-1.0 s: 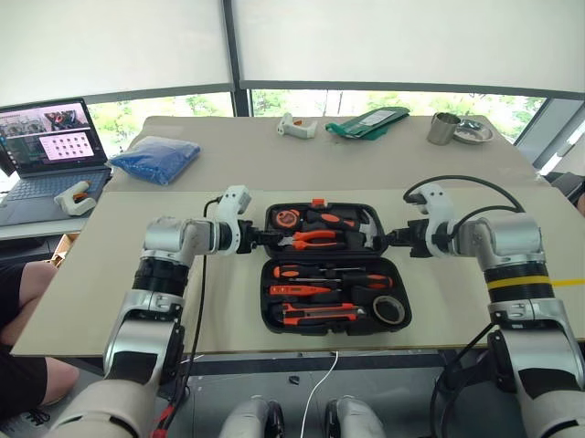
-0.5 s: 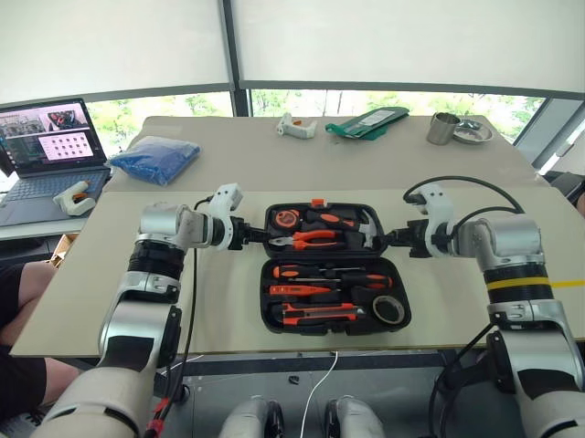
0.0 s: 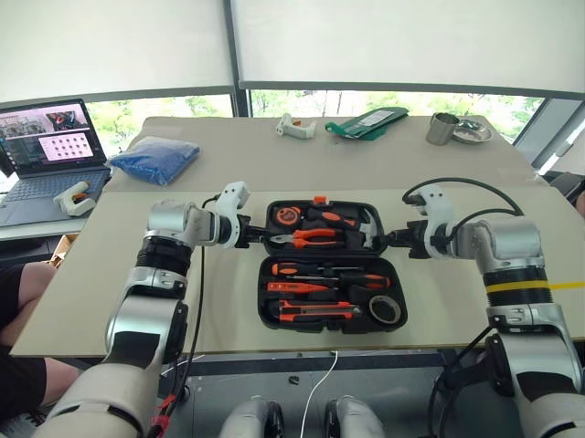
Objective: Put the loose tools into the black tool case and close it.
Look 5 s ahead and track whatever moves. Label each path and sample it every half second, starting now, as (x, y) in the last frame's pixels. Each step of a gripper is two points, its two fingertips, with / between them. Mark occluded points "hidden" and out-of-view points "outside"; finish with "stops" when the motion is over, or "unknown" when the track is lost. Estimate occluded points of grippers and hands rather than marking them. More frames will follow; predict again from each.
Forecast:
black tool case: (329, 267) (328, 257) (329, 304) (334, 304) (331, 295) (335, 266) (338, 258) (338, 258) (335, 259) (330, 258) (329, 257)
left gripper: (276, 233)/(275, 238) (265, 227)/(265, 236) (228, 274)/(236, 300) (249, 238)/(251, 244) (267, 255)/(266, 262) (264, 263)/(264, 266) (285, 262)/(284, 265) (337, 250)/(336, 253) (344, 250)/(343, 253) stops
right gripper: (378, 237)/(378, 242) (390, 236)/(389, 242) (409, 287)/(400, 299) (426, 359)/(428, 362) (361, 343)/(361, 346) (368, 294)/(367, 297) (382, 276)/(381, 279) (392, 270)/(391, 272) (376, 279)/(376, 281) (368, 277)/(367, 280) (355, 250)/(354, 253)

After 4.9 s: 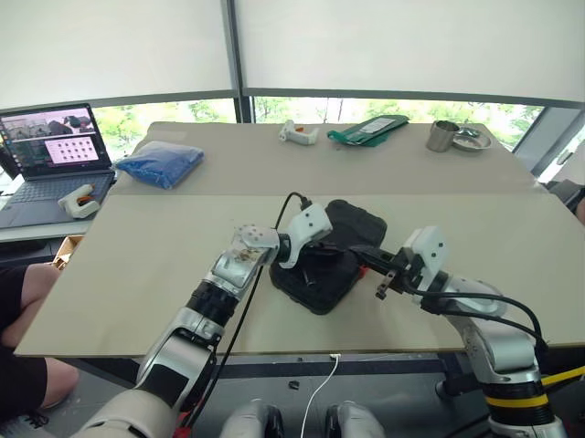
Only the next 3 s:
left gripper: (344, 250)/(343, 253) (343, 251)/(342, 254) (344, 252)/(343, 255) (344, 252)/(343, 255) (339, 251)/(338, 254) (338, 252)/(337, 254) (277, 228)/(288, 259)
right gripper: (349, 246)/(348, 249) (377, 265)/(376, 266) (358, 260)/(357, 263) (377, 267)/(376, 270) (361, 266)/(361, 269) (358, 270)/(358, 273) (395, 267)/(382, 288)

